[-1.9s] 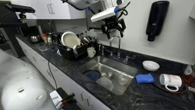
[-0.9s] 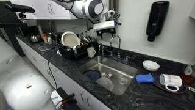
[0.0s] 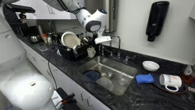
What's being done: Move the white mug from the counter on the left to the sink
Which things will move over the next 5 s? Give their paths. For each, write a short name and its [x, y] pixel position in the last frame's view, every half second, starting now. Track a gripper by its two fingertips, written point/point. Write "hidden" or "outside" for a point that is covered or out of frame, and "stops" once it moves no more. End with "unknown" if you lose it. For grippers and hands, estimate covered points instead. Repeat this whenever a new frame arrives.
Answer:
gripper: [99, 46]/[91, 48] [98, 48]/[92, 51] [99, 48]/[94, 51] [97, 49]/[92, 52] [97, 49]/[92, 52] [97, 51]/[91, 53] [98, 52]/[93, 55] [98, 51]/[92, 54] [96, 51]/[92, 53] [95, 53]/[94, 53] [94, 53]/[93, 53]

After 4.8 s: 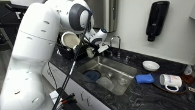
off-white mug: [90, 53] [91, 53] [91, 53] [92, 54] [94, 56] [96, 58] [98, 59] [99, 61] [100, 64] stops
gripper: [94, 53]/[94, 53] [94, 53]/[93, 53] [94, 55]/[93, 55] [94, 57]/[93, 58] [95, 61]/[94, 61] [97, 64]/[95, 64] [100, 62]/[99, 62] [102, 64]/[100, 64] [103, 65]/[100, 65] [102, 63]/[96, 64] [100, 67]/[92, 68]

